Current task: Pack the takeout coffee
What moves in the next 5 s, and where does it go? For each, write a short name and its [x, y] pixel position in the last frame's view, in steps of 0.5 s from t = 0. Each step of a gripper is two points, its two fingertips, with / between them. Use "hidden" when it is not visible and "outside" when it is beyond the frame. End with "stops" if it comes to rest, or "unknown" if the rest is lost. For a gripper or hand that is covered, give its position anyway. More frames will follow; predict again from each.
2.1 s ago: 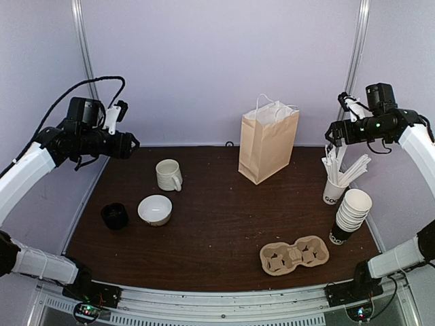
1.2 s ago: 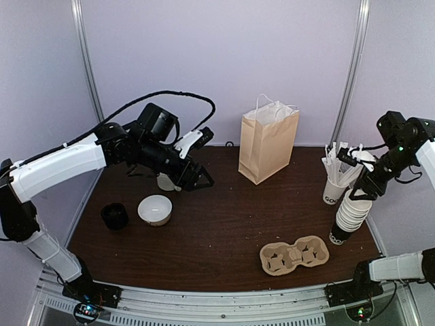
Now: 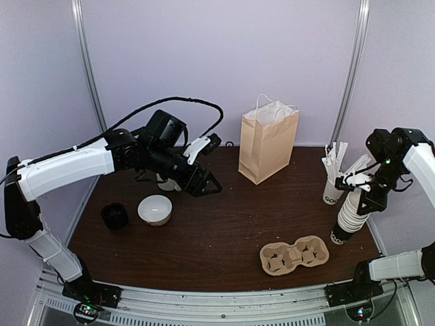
black paper coffee cup: [353, 209] [359, 205] [366, 202] [372, 196] [376, 189] [375, 179] [366, 159] [322, 170] [272, 194] [233, 205] [221, 218]
stack of paper cups: [350, 218] [356, 217] [362, 216] [366, 212] [362, 209] stops
robot's left gripper: [209, 180]/[221, 190] [209, 181]/[221, 192] [209, 183]/[220, 194] [209, 185]/[220, 196] [208, 187]/[219, 199] [207, 187]/[217, 199] [199, 180]/[211, 193] [169, 158]/[189, 176] [141, 146]/[167, 161] [119, 157]/[139, 163] [111, 168]/[132, 175]
robot's right gripper: [360, 214]/[360, 211] [361, 205]/[361, 205] [369, 201]/[369, 200] [377, 195]/[377, 195] [377, 187]/[377, 187] [382, 172]/[382, 172] [371, 157]/[371, 157] [334, 168]/[334, 168] [279, 192]/[279, 192] [237, 204]/[237, 204] [226, 218]/[226, 218]

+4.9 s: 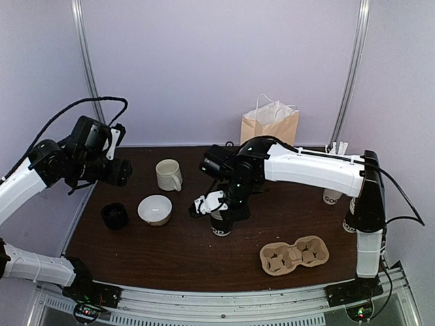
black plastic cup lid: [113, 211] [113, 211] [113, 211] [113, 211] [113, 211] [113, 211] [113, 211] [113, 211] [120, 203] [136, 183] [151, 164]
robot's left gripper: [110, 164]/[131, 171] [108, 178]/[129, 185] [111, 190]/[129, 196] [112, 196]/[127, 202] [115, 207]/[126, 211] [113, 211]/[123, 214] [115, 211]/[124, 214] [116, 212]/[123, 214] [117, 214]/[122, 215] [114, 205]/[117, 206] [135, 177]/[137, 177]
robot's right gripper: [226, 217]/[226, 217] [224, 222]/[224, 222] [226, 229]/[223, 218] [271, 202]/[274, 192] [266, 212]/[268, 203] [264, 218]/[264, 208] [263, 220]/[264, 210] [263, 221]/[263, 211] [263, 222]/[264, 212] [262, 225]/[262, 215] [261, 212]/[261, 201]

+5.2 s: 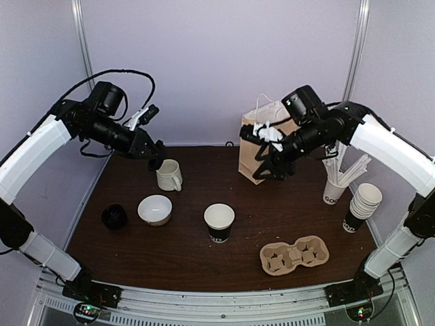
black paper coffee cup: [219, 223] [219, 223] [219, 223] [219, 223] [219, 223] [219, 223] [219, 223] [219, 223] [219, 223] [225, 224] [231, 225]
black plastic cup lid: [158, 156] [192, 129] [197, 122] [201, 124] [203, 126] [202, 126] [202, 129] [221, 146] [245, 166] [247, 182] [247, 198]
robot's left gripper: [159, 156]/[161, 156] [191, 130]/[192, 130] [196, 124]/[196, 124] [201, 127]/[202, 128] [203, 129]/[203, 129] [202, 129]/[203, 130] [202, 128]/[203, 130] [173, 153]/[182, 157] [182, 213]/[190, 217] [202, 222]/[210, 227] [210, 226]/[217, 231]
robot's right gripper: [254, 178]/[257, 160] [226, 136]/[236, 127] [209, 115]/[214, 120] [206, 109]/[209, 118] [205, 119]/[206, 128] [204, 117]/[203, 127] [204, 120]/[204, 128] [222, 144]/[228, 140] [244, 169]/[250, 156] [249, 183]/[253, 169] [246, 204]/[248, 188]

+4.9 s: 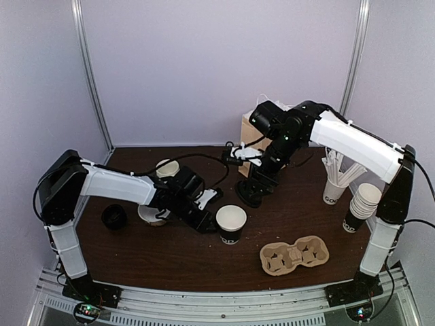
black plastic cup lid: [248, 194] [240, 206] [235, 210] [233, 214] stops
robot's left gripper: [210, 226]/[217, 230] [192, 218]/[201, 223] [170, 210]/[181, 214] [162, 208]/[174, 211] [163, 209]/[175, 213] [188, 202]/[200, 204] [209, 206]/[219, 207] [213, 214]/[223, 214] [214, 213]/[223, 214] [214, 214]/[223, 214] [205, 209]/[216, 211]
robot's right gripper: [247, 198]/[249, 183] [238, 211]/[239, 193] [235, 216]/[235, 198] [230, 223]/[229, 204] [229, 224]/[228, 197] [248, 194]/[253, 170] [249, 205]/[258, 197] [243, 209]/[250, 206] [240, 211]/[246, 210] [240, 212]/[245, 211] [243, 206]/[249, 205]

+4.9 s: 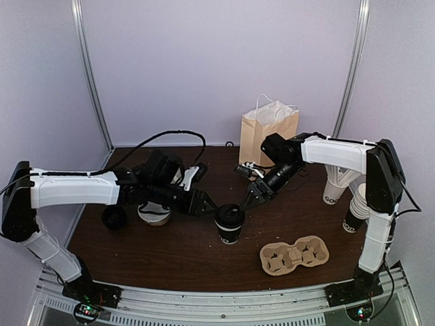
robot's left gripper: [206, 209]/[217, 210] [204, 223]/[213, 222] [210, 223]/[220, 223] [210, 219]/[220, 219] [202, 220]/[213, 221] [204, 215]/[214, 214] [210, 219]/[220, 217] [209, 220]/[219, 217] [208, 223]/[218, 221] [207, 224]/[217, 223] [206, 220]/[216, 220]

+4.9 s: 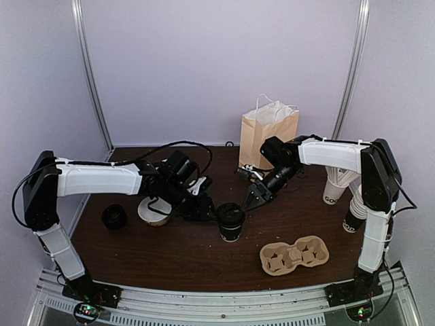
robot's left gripper: [206, 223]/[216, 222] [205, 217]/[216, 218] [211, 210]/[222, 212] [217, 204]/[228, 208] [214, 209]/[224, 212] [205, 207]/[217, 210] [211, 207]/[223, 209] [215, 208]/[225, 210] [216, 210]/[227, 211] [212, 212]/[222, 215] [205, 212]/[215, 215]
robot's right gripper: [242, 211]/[246, 211] [246, 207]/[251, 207] [249, 210]/[254, 209] [247, 211]/[251, 211] [237, 204]/[240, 204] [238, 198]/[243, 197] [255, 210]/[262, 207] [241, 222]/[246, 224] [242, 222]/[246, 224] [237, 219]/[239, 219] [235, 211]/[238, 212]

